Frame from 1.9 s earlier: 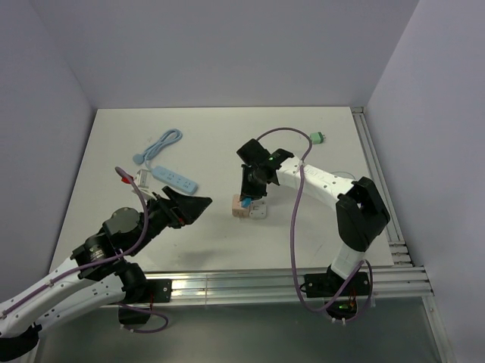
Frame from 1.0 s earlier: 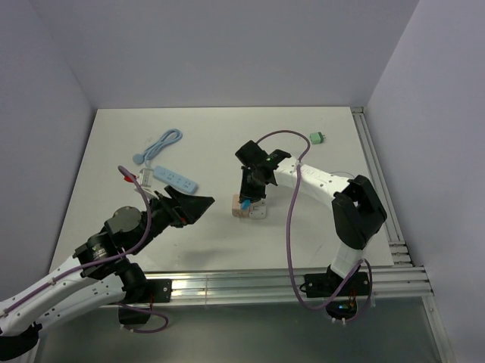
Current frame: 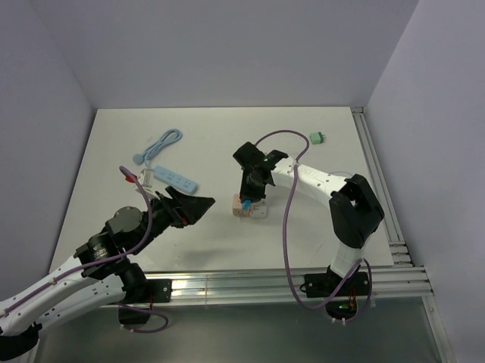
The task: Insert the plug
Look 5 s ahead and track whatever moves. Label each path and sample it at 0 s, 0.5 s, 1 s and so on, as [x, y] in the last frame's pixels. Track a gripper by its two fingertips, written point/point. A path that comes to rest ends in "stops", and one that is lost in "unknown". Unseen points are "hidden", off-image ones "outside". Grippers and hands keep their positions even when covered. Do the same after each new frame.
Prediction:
robot's left gripper: [200, 201]/[214, 198] [200, 202]/[214, 199] [200, 202]/[213, 199] [200, 202]/[214, 200] [199, 206]/[214, 202] [196, 211]/[213, 205] [197, 209]/[213, 202] [206, 210]/[223, 204] [211, 202]/[230, 197] stops
robot's right gripper: [243, 201]/[248, 202] [243, 198]/[247, 198] [242, 199]/[246, 200] [242, 198]/[247, 198] [239, 198]/[253, 196] [237, 178]/[257, 177] [283, 129]/[300, 137] [302, 122]/[315, 132] [306, 134]/[317, 144] [315, 131]/[324, 143] [314, 135]/[320, 143]

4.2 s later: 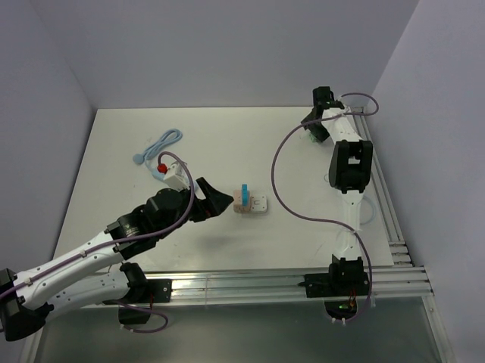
green plug: [317, 138] [317, 138] [310, 139] [288, 140] [265, 158] [252, 172] [249, 176] [247, 178] [246, 179] [241, 179] [233, 179]
robot's left gripper: [212, 203]/[231, 197] [212, 201]/[231, 196] [213, 202]/[232, 198] [198, 199]/[217, 193] [208, 194]/[226, 189] [226, 188]/[243, 189] [234, 188]/[248, 189] [239, 185]/[251, 186] [243, 183]/[250, 183] [239, 181]/[251, 181] [243, 182]/[248, 182]
robot's right gripper: [307, 130]/[318, 141] [314, 133]/[323, 144] [310, 135]/[317, 143] [287, 139]/[295, 147] [255, 157]/[262, 164] [250, 166]/[255, 175] [246, 172]/[252, 181] [243, 175]/[249, 184] [242, 176]/[247, 185] stops

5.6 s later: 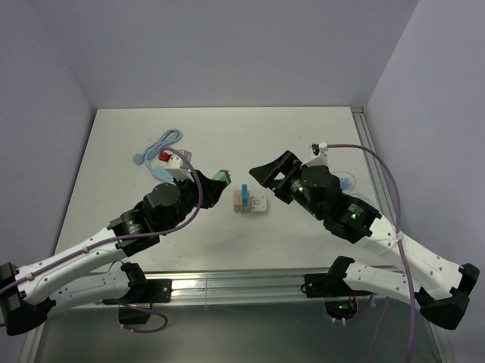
green plug: [222, 178] [191, 169] [174, 176] [169, 185] [165, 177] [169, 181] [172, 180] stops
robot's left gripper: [219, 181]/[225, 181] [183, 167]/[190, 167] [168, 179]/[174, 180] [166, 184]/[172, 187] [164, 176]/[170, 178] [167, 180]/[172, 182] [170, 180]/[175, 182] [172, 177]/[177, 179] stops
robot's right gripper: [251, 170]/[267, 181] [263, 189]/[282, 192] [264, 199]/[283, 198] [261, 203]/[280, 201] stops

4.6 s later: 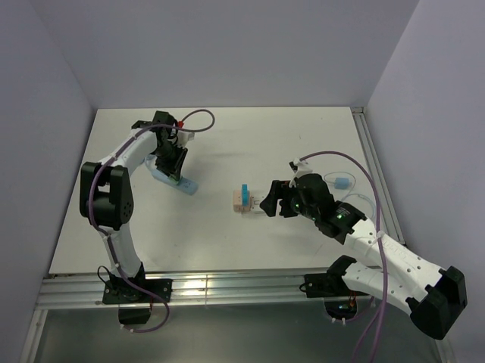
light blue charger with cable: [342, 183] [342, 183] [342, 183] [342, 183] hidden [342, 183] [342, 183] [342, 182] [341, 180] hidden [265, 172]
robot's left gripper: [174, 179]/[179, 181] [174, 179]/[179, 181] [176, 179]/[182, 181] [170, 161]/[194, 168] [172, 170]/[195, 166] [193, 183]/[209, 180] [193, 186]/[211, 182] [193, 184]/[211, 181] [195, 185]/[213, 182] [201, 183]/[218, 181] [202, 175]/[220, 175]
robot's right gripper: [261, 204]/[279, 202] [261, 204]/[279, 203] [261, 204]/[280, 202] [263, 202]/[283, 201] [302, 179]/[322, 188] [340, 175]/[353, 191] [338, 178]/[348, 193] [337, 176]/[347, 190] [338, 176]/[347, 187] [316, 170]/[325, 176] [270, 171]/[281, 169]

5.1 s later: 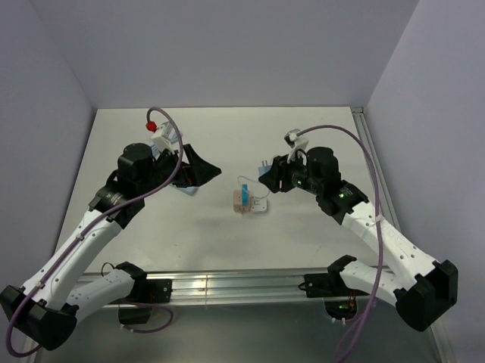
light blue charger with cable: [265, 172] [241, 202] [235, 205] [230, 206] [230, 200] [217, 195] [208, 192] [205, 189] stops
robot's left gripper: [201, 170]/[219, 170] [218, 182]/[232, 181] [226, 194]/[236, 194] [228, 202]/[235, 202] [229, 204]/[231, 205] [214, 194]/[217, 197] [206, 190]/[208, 193] [205, 187]/[207, 190] stops
robot's right gripper: [259, 178]/[269, 173] [238, 211]/[242, 200] [232, 214]/[236, 202] [226, 212]/[231, 199] [227, 210]/[234, 197] [230, 194]/[240, 182] [218, 199]/[220, 188] [212, 201]/[212, 193] [210, 197]/[210, 190] [206, 189]/[207, 183] [204, 188]/[204, 184]

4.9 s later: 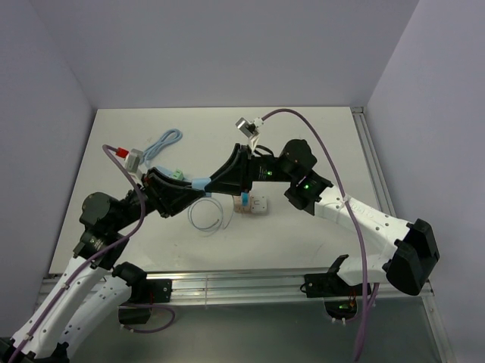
light blue charger with cable: [202, 188] [202, 198] [204, 202] stops
robot's left gripper: [203, 187]/[204, 190] [195, 188]/[202, 198] [199, 193]/[205, 201] [203, 200]/[204, 202] stops
robot's right gripper: [204, 188]/[204, 184] [205, 197]/[205, 193] [208, 203]/[207, 198] [209, 203]/[208, 198] [208, 205]/[206, 197] [205, 208]/[204, 201] [204, 206]/[203, 200] [205, 202]/[204, 195] [206, 202]/[204, 195] [204, 203]/[203, 198] [204, 204]/[203, 200]

